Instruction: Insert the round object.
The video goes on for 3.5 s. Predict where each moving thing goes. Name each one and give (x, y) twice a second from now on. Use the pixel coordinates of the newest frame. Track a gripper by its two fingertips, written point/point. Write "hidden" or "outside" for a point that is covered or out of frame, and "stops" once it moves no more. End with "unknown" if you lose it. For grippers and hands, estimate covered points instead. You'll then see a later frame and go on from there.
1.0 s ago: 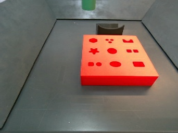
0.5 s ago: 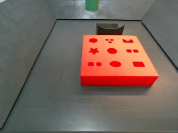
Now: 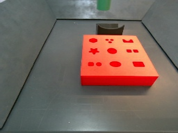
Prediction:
green cylinder: (104, 3) (116, 5) (123, 15) (122, 30) (119, 34) (117, 36) (114, 41) (112, 48)
gripper: outside outside (131, 8)/(116, 9) (132, 28)/(119, 28) (125, 31)/(113, 30) (123, 35)/(111, 33) (120, 36)/(109, 35) (118, 48)/(108, 46)

